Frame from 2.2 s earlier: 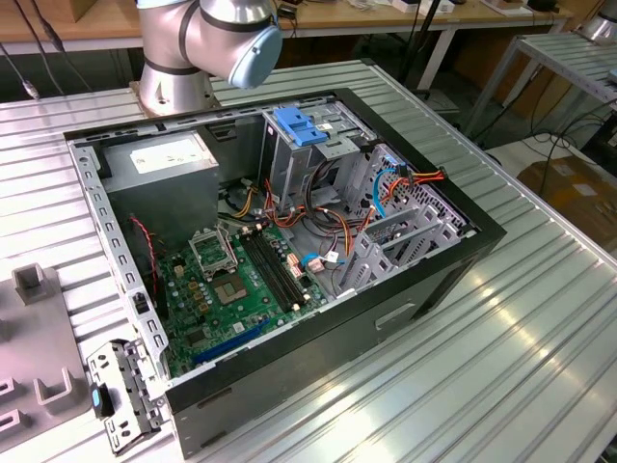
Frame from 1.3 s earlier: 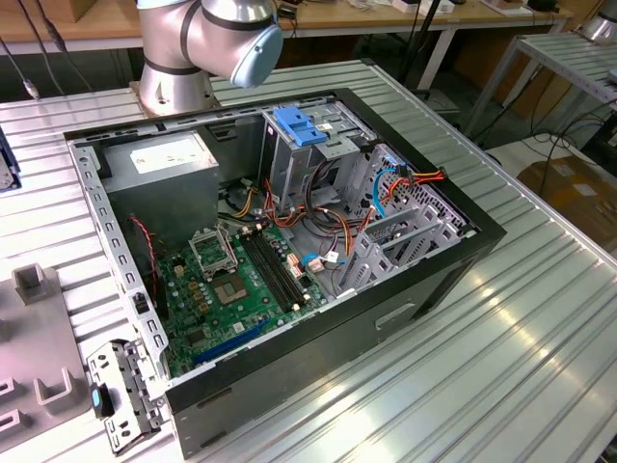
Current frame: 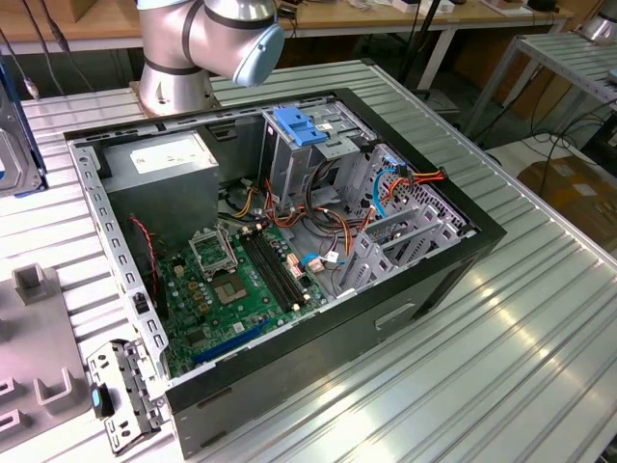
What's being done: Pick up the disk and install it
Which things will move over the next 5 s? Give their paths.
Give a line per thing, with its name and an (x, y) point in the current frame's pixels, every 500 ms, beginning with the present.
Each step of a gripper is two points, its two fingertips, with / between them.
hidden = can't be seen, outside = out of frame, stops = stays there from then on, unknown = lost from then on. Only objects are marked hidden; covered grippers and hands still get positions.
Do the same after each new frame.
hard disk in blue caddy: (8, 133) (13, 130) (18, 126) (23, 123) (30, 122) (39, 122) (48, 123) (58, 123) (66, 123) (78, 123) (92, 123)
gripper: outside outside outside outside outside outside outside outside (2, 87)/(8, 109) (18, 86)/(25, 108) (40, 86)/(47, 107)

